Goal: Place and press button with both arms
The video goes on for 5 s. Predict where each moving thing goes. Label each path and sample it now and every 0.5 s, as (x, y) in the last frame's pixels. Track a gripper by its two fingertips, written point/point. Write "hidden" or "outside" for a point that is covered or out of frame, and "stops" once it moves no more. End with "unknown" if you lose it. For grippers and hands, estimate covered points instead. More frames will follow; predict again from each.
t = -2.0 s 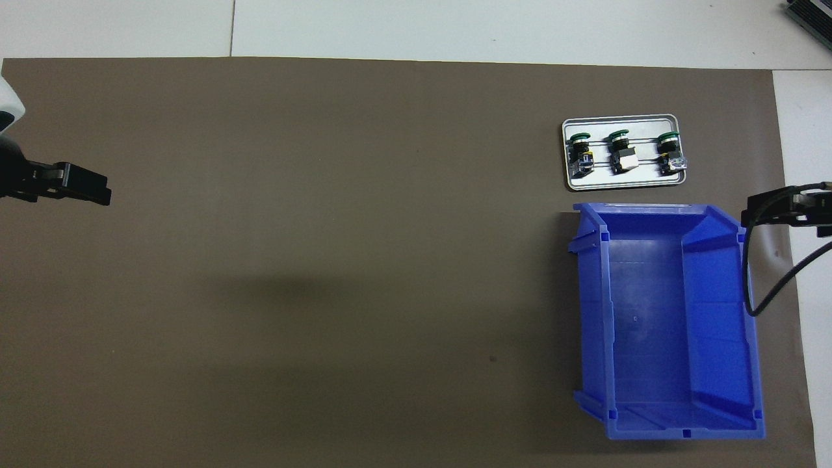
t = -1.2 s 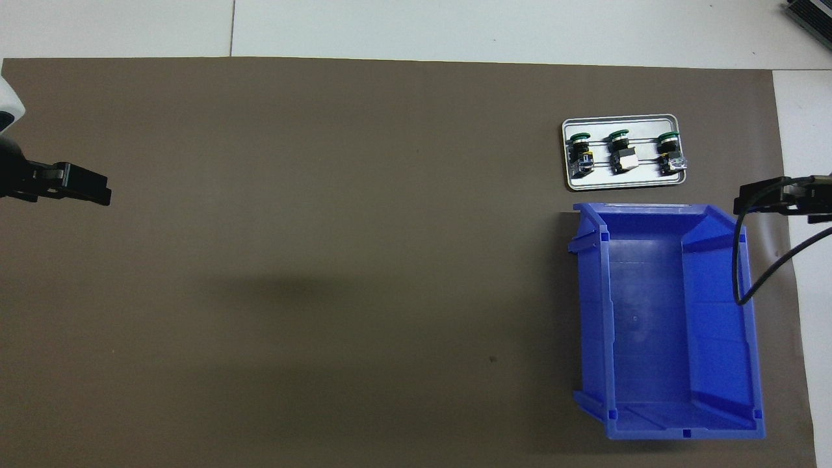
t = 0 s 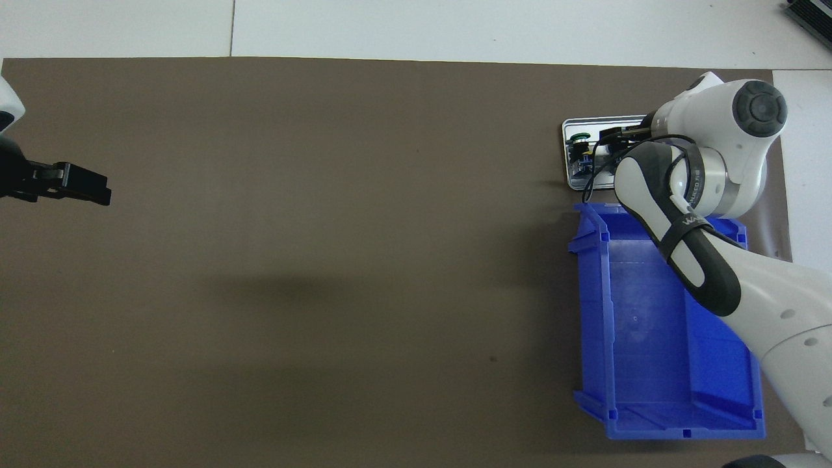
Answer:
green push button: (623, 151) (623, 151) (623, 151) (634, 142) (645, 132) (566, 134) (459, 177) hidden (321, 239) (320, 248) (319, 252)
robot's left gripper: (101, 195)/(31, 193) (101, 195)/(31, 193) (101, 195)/(31, 193) (101, 195)/(31, 193) (101, 195)/(31, 193) (101, 195)/(31, 193) (101, 196)/(31, 193) (108, 196)/(38, 192) (126, 205)/(60, 191) (146, 214)/(92, 184) (156, 240)/(116, 198)
robot's right gripper: (649, 137)/(606, 139) (643, 152)/(604, 156) (638, 153)/(611, 156) (638, 152)/(619, 154) (654, 131)/(635, 122) (579, 144)/(568, 124) (453, 191)/(449, 168) (360, 229)/(359, 208) (317, 250)/(317, 230) (317, 263)/(316, 244) (312, 270)/(309, 232)

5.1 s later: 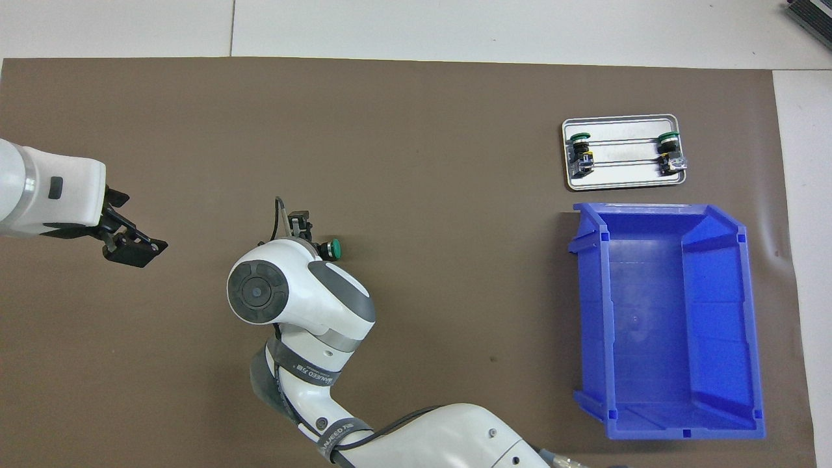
robot's left gripper: (158, 245)/(122, 201) (222, 257)/(196, 209) (279, 260)/(259, 213) (312, 263)/(296, 220) (331, 265)/(314, 224) (333, 269)/(317, 228) (339, 269)/(324, 231) (337, 260)/(328, 236) (336, 255)/(329, 239) (333, 253)/(328, 239) (332, 247)/(327, 233)
robot's right gripper: (312, 272)/(308, 227) (384, 236)/(359, 192) (581, 167)/(533, 139) (730, 161)/(668, 147) (803, 207)/(731, 191) (800, 229)/(727, 217) (819, 223)/(746, 220) (818, 223)/(745, 221) (812, 228)/(740, 226) (810, 230)/(739, 228) (804, 229)/(732, 228)

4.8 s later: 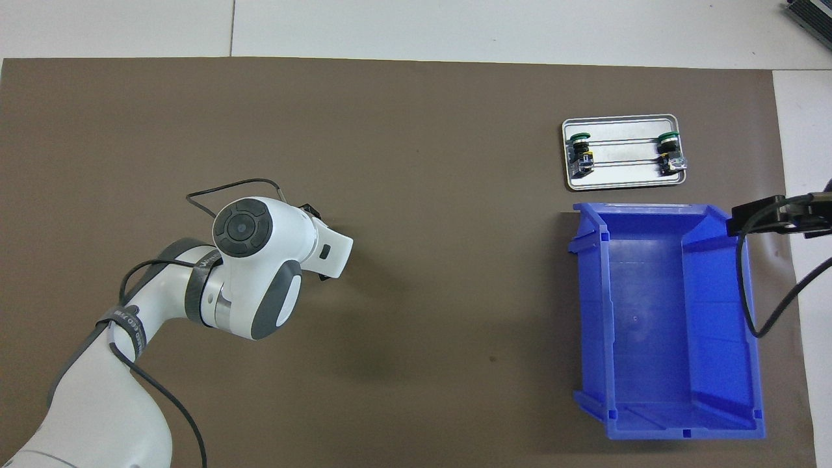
green push button: hidden hidden hidden (259, 214) (223, 201) (193, 187) (189, 181) (208, 191) (242, 206) (252, 214) (265, 237)
robot's left gripper: (332, 250)/(327, 236) (327, 241)/(321, 227) (309, 225)/(302, 212) (279, 214)/(271, 202) (261, 201)/(252, 188) (215, 184)/(205, 174) (205, 174)/(197, 164) (224, 182)/(215, 172) (255, 198)/(246, 187) (266, 208)/(258, 197) (280, 231)/(274, 219)

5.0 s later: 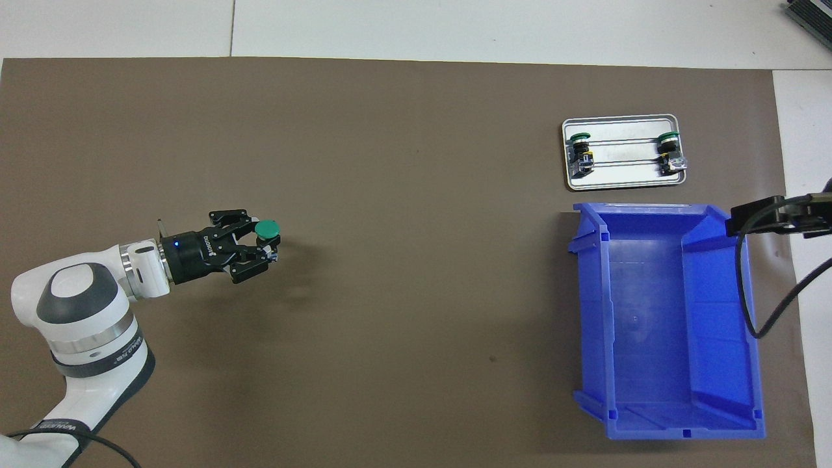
green push button: (266, 239) (275, 248) (290, 246) (334, 230) (365, 228) (374, 238) (365, 243) stops
robot's left gripper: (280, 233)/(274, 221) (287, 244)/(282, 231) (293, 246)/(289, 232) (323, 225)/(319, 210) (386, 227)/(382, 211) (386, 239)/(383, 224) (375, 245)/(372, 230) (376, 247)/(373, 228) (375, 255)/(369, 222) (372, 263)/(365, 218) (374, 265)/(368, 219)

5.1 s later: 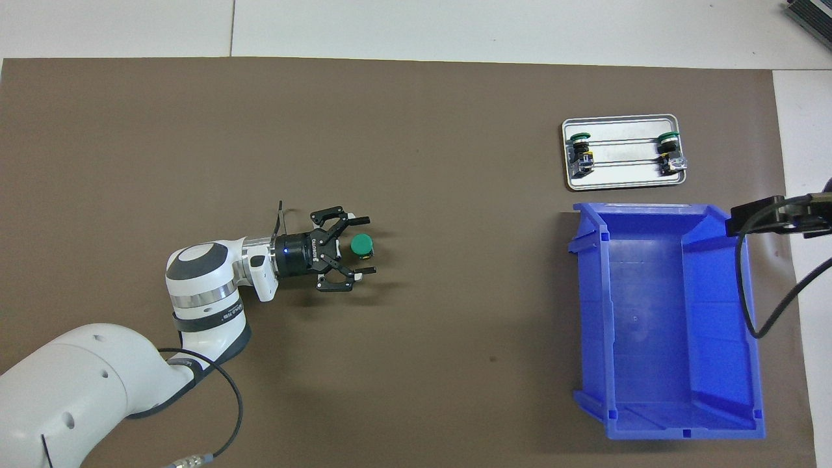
robot's left gripper: (374, 264)/(369, 217) (367, 227)/(364, 181) (333, 159)/(335, 122) (310, 118)/(311, 94) (307, 106)/(298, 94) (313, 116)/(281, 110) (346, 164)/(294, 148) (296, 140)/(243, 129) (345, 172)/(290, 163) (341, 222)/(293, 218) (341, 245)/(326, 245)

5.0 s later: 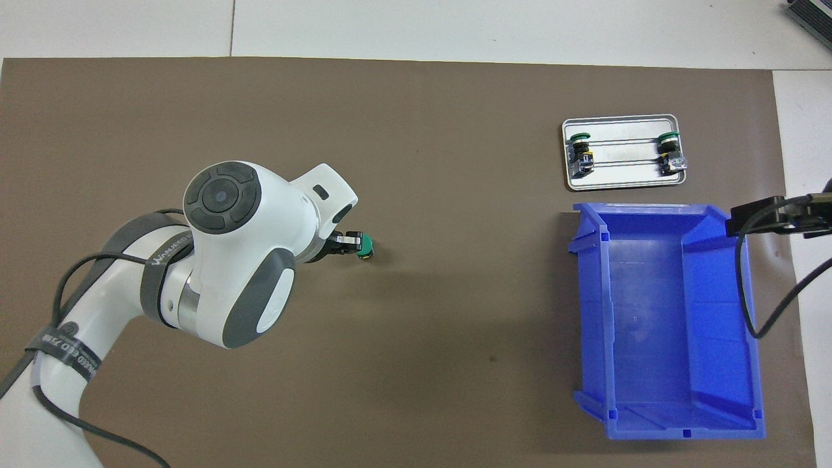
robot's left gripper: (342, 245)/(326, 245) (345, 240)/(336, 240) (363, 250)/(353, 249) (368, 245)/(359, 244) (366, 242)/(362, 242) (364, 241)/(362, 241) (366, 241)/(364, 241) (366, 243)/(364, 242) (362, 240)/(358, 239) (294, 212)/(289, 212) (183, 210)/(176, 209)

